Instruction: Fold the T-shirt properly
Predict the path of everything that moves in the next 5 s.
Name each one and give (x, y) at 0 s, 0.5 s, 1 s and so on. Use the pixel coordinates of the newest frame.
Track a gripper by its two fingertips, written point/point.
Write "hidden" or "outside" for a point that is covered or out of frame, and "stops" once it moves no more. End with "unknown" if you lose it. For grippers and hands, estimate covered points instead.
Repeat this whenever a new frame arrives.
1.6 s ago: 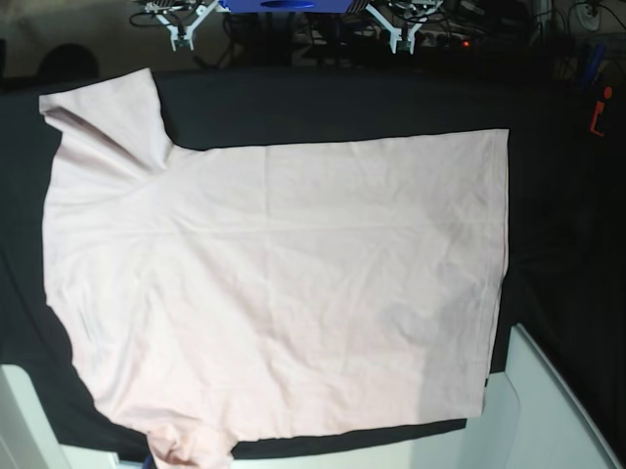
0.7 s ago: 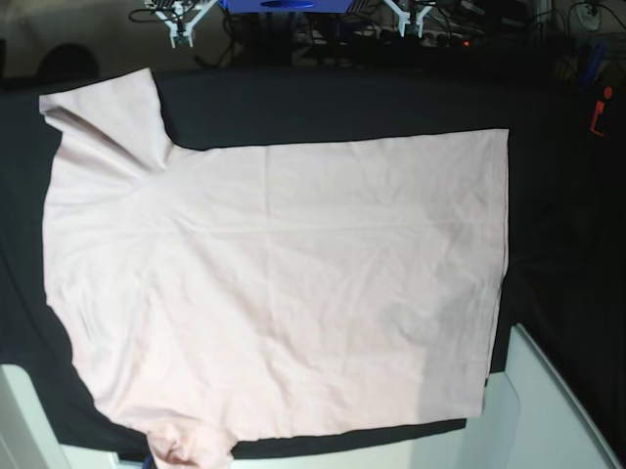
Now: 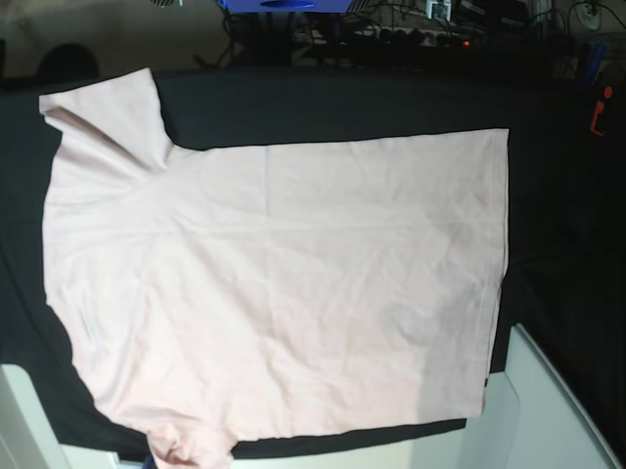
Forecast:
robot's left gripper: outside outside (524, 74)/(523, 74) (531, 111)/(531, 111) (531, 117)/(531, 117) (551, 109)/(551, 109) (551, 108)/(551, 108) (557, 106)/(538, 107) (552, 104)/(533, 106) (531, 118)/(509, 130) (505, 118)/(484, 129)
robot's right gripper: outside outside (35, 86)/(35, 85) (56, 147)/(17, 142) (63, 123)/(33, 112) (64, 115)/(39, 102) (66, 107)/(51, 99) (62, 100)/(61, 100) (71, 103)/(70, 102) stops

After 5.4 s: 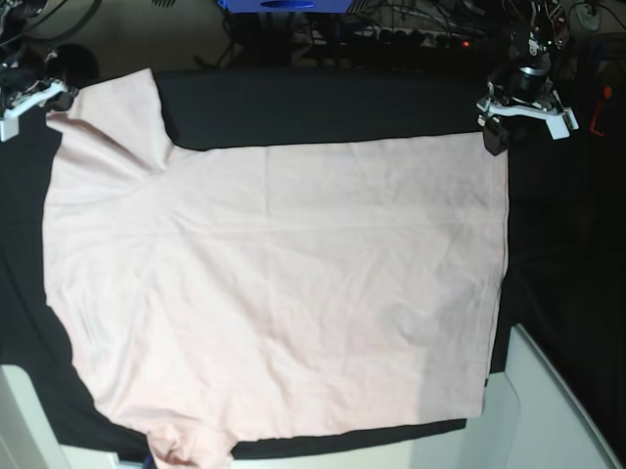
pale pink T-shirt: (266, 278) (266, 278) (266, 278) (266, 278) (267, 275) (270, 266) (275, 253) (280, 249) (281, 254) (280, 265) (281, 282)
robot's left gripper: (505, 129)/(486, 141) (503, 138)/(484, 151) (481, 140)/(480, 141) (482, 132)/(481, 133) (486, 128)/(485, 128) (492, 121)/(491, 121) (498, 107)/(497, 107) (522, 115)/(521, 115) (513, 147)/(511, 147) (518, 174)/(517, 175) (517, 190)/(516, 191)
robot's right gripper: (69, 103)/(69, 103) (69, 103)/(69, 102) (69, 103)/(69, 103) (57, 97)/(56, 97) (62, 79)/(61, 79) (61, 53)/(60, 53) (66, 31)/(65, 31) (61, 78)/(60, 78) (34, 139)/(33, 139) (30, 179)/(29, 179) (31, 214)/(30, 214)

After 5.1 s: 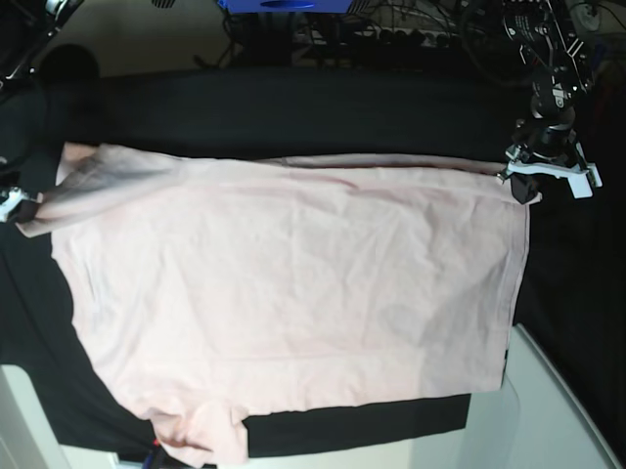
robot's left gripper: (516, 194)/(515, 195) (521, 221)/(520, 222) (522, 234)/(520, 235) (515, 237)/(514, 238) (535, 250)/(515, 266) (543, 193)/(523, 204) (533, 184)/(529, 186) (531, 185)/(530, 185) (530, 181)/(530, 181) (530, 180)/(529, 181) (529, 174)/(529, 174)
robot's right gripper: (32, 212)/(31, 212) (42, 243)/(41, 243) (55, 259)/(55, 259) (74, 269)/(74, 269) (82, 297)/(54, 290) (121, 218)/(93, 213) (140, 193)/(115, 183) (129, 198)/(105, 189) (128, 202)/(122, 199) (128, 218)/(127, 218) (155, 271)/(154, 271)

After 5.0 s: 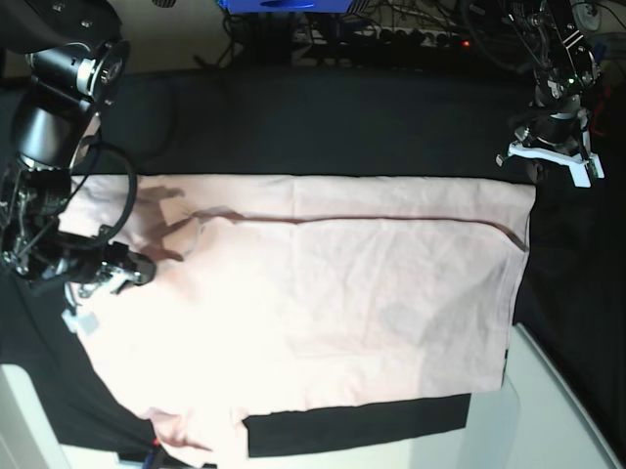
robot's left gripper: (529, 174)/(529, 174) (528, 168)/(528, 168) (528, 170)/(528, 170) (530, 163)/(523, 167) (533, 156)/(523, 161) (534, 159)/(523, 164) (533, 145)/(511, 156) (558, 150)/(526, 177) (534, 172)/(505, 196) (526, 189)/(502, 218) (510, 202)/(490, 229)
robot's right gripper: (150, 272)/(149, 271) (205, 299)/(203, 299) (231, 299)/(209, 297) (151, 276)/(131, 274) (71, 220)/(49, 194) (96, 218)/(78, 189) (100, 191)/(99, 190) stops

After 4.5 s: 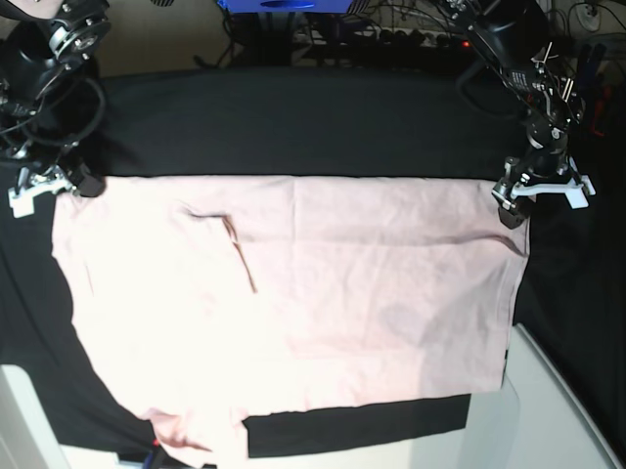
pale pink T-shirt: (285, 295) (284, 293) (284, 291) (282, 286) (271, 271) (275, 245) (278, 219) (280, 209) stops
robot's left gripper: (526, 191)/(501, 220) (508, 204)/(491, 227) (493, 201)/(492, 202) (495, 182)/(494, 183) (479, 157)/(478, 158) (499, 123)/(498, 123) (501, 99)/(500, 100) (503, 97)/(502, 97) (564, 62)/(545, 77) (616, 124)/(590, 135) (580, 177)/(552, 185)
robot's right gripper: (101, 190)/(100, 189) (101, 190)/(100, 189) (101, 190)/(100, 189) (85, 182)/(84, 181) (80, 148)/(79, 147) (71, 117)/(70, 117) (77, 98)/(76, 97) (76, 93)/(75, 92) (85, 79)/(67, 66) (22, 191)/outside (87, 263)/(61, 258)

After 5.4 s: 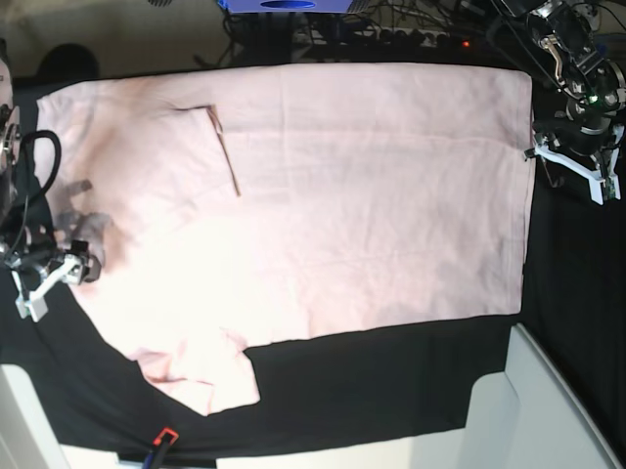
robot's left gripper: (581, 169)/(553, 176) (580, 168)/(552, 175) (581, 165)/(554, 172) (577, 166)/(550, 174) (560, 201)/(521, 217) (508, 242)/(466, 253) (534, 222)/(495, 237) (538, 222)/(501, 240) (519, 232)/(496, 243) (506, 240)/(505, 240) (512, 252)/(510, 253)
robot's right gripper: (94, 269)/(66, 263) (75, 264)/(44, 263) (77, 255)/(44, 253) (80, 255)/(63, 255) (74, 255)/(73, 255) (74, 254)/(72, 254) (75, 251)/(73, 251) (75, 251)/(73, 251) (75, 249)/(73, 249) (74, 253)/(72, 253) (68, 270)/(66, 270)

